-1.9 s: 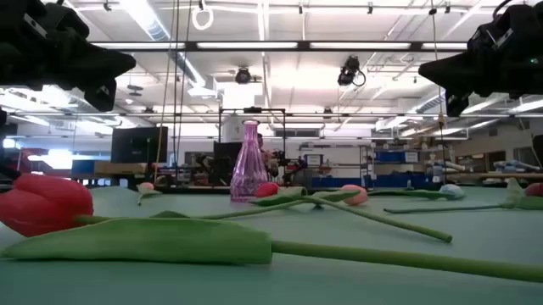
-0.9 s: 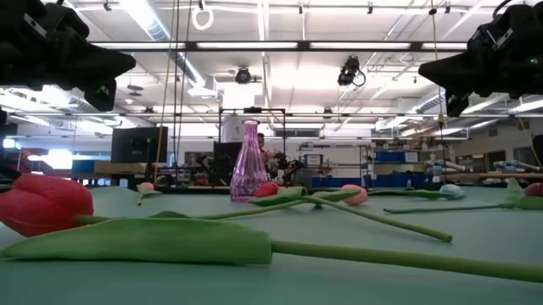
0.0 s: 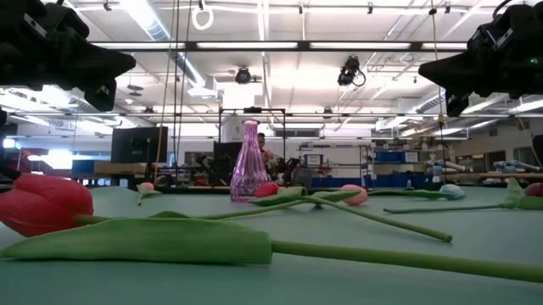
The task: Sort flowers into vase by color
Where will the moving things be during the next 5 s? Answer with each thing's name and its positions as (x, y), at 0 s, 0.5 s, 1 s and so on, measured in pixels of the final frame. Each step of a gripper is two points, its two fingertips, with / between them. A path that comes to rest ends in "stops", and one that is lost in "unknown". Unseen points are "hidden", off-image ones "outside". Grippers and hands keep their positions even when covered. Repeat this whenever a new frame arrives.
red tulip: (327, 203) (327, 203) (327, 203) (327, 203) (327, 203) (327, 203) (327, 203) (327, 203) (327, 203) (327, 203) (346, 190)
robot's left gripper: (133, 64)/(131, 61) (133, 64)/(131, 61) (133, 64)/(131, 61) (138, 64)/(136, 61) (136, 29)/(135, 25) (147, 58)/(147, 55) (159, 95)/(159, 92) (151, 134)/(152, 132) (150, 136)/(151, 133) (150, 136)/(151, 133) (156, 121)/(156, 117)
robot's right gripper: (419, 70)/(417, 73) (419, 70)/(417, 72) (419, 70)/(417, 73) (418, 61)/(417, 64) (409, 83)/(409, 87) (387, 64)/(387, 67) (347, 115)/(348, 118) (322, 145)/(336, 162) (273, 171)/(293, 184) (279, 200)/(296, 208) (283, 181)/(287, 183)

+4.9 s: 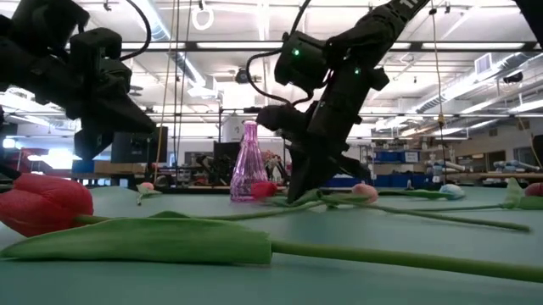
red tulip: (350, 203) (329, 139) (291, 57) (273, 18) (267, 27) (257, 58) (245, 86) (239, 97) stops
robot's left gripper: (154, 128)/(155, 125) (173, 71)/(173, 63) (183, 43)/(181, 25) (176, 21)/(172, 3) stops
robot's right gripper: (289, 196)/(291, 198) (287, 122)/(288, 123) (274, 34)/(274, 35) outside outside (256, 10)/(257, 11) (236, 50)/(240, 56) (276, 66)/(289, 81) (319, 49)/(328, 71) (259, 12)/(266, 56) (247, 55)/(254, 119)

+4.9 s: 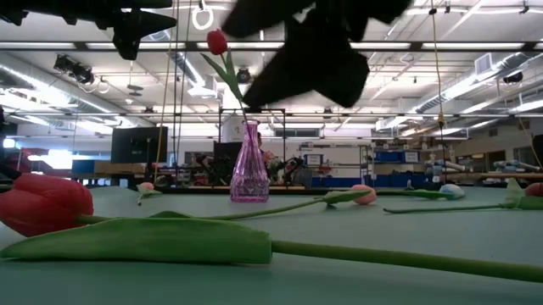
red tulip: (233, 241) (232, 238) (231, 236) (231, 104) (270, 8) (232, 10) (244, 45) (248, 67) (247, 85) (246, 103) (246, 103)
robot's right gripper: (239, 16)/(250, 88) (191, 205)/(220, 219) (241, 252)/(248, 248) (227, 88)/(228, 89) outside outside (245, 30)/(245, 30) (243, 39)/(243, 39) (234, 50)/(243, 60) (270, 32)/(286, 47) (316, 79)/(337, 93)

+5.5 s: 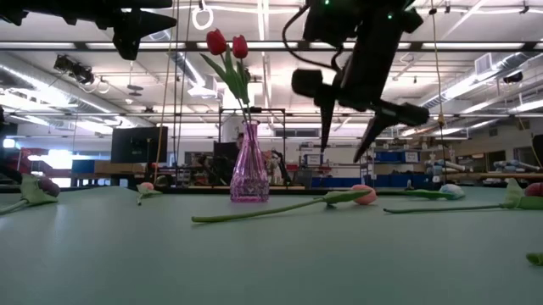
pink tulip: (304, 204) (310, 203) (316, 202) (305, 154) (290, 94) (275, 35) (266, 45) (250, 85) (246, 94) stops
robot's left gripper: (176, 22)/(172, 4) (176, 22)/(172, 4) (176, 22)/(172, 4) (176, 22)/(172, 4) (176, 22)/(172, 4) (176, 22)/(172, 4) (176, 22)/(172, 4) (176, 22)/(172, 4) (177, 13)/outside (179, 19)/outside (130, 154)/(142, 148)
robot's right gripper: (322, 151)/(353, 161) (322, 202)/(349, 209) (334, 200)/(336, 201) (324, 121)/(325, 122) (272, 20)/(273, 21) outside (261, 14)/(262, 14) (256, 27)/(264, 40) outside/(286, 2) outside/(300, 13) (301, 27)/(314, 44)

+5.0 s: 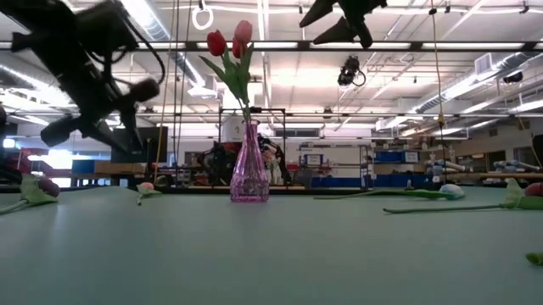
pink tulip: (145, 192) (145, 192) (146, 192) (152, 179) (123, 115) (70, 23) (146, 5) (234, 5) (243, 7) (249, 8) (255, 13)
robot's left gripper: (130, 154)/(142, 148) (134, 179)/(152, 174) (137, 199)/(154, 196) (145, 195)/(146, 194) (147, 133)/(148, 132) outside outside outside outside outside outside
robot's right gripper: (301, 27)/(314, 44) (305, 41)/(318, 56) (309, 48)/(322, 63) (311, 51)/(322, 63) (305, 40)/(315, 56) outside/(303, 23) outside outside outside outside outside

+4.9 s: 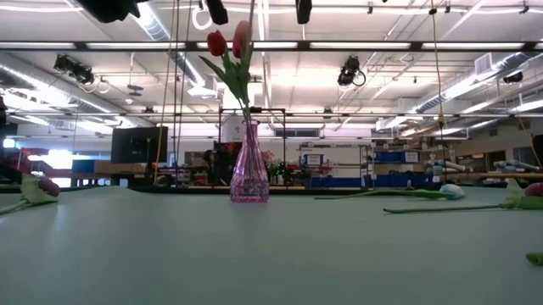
pink tulip: (252, 8) (267, 32) (257, 42) (254, 61) (257, 74) (260, 88) (262, 100) (259, 103) stops
robot's left gripper: outside (199, 5)/outside (174, 41)/(170, 26) (174, 42)/(170, 27) (172, 58)/(177, 43) (172, 60)/(177, 45) (176, 43)/(173, 24) (176, 43)/(173, 24) (176, 42)/(174, 20) (168, 67)/(168, 47) (160, 85)/(162, 66)
robot's right gripper: outside (264, 10)/(264, 10) (254, 23)/(254, 23) (251, 41)/(252, 42) (254, 59)/(262, 67) (258, 48)/(267, 59) outside outside/(332, 9) (335, 30)/(360, 58) (424, 128)/(470, 134) (484, 168)/(527, 158)

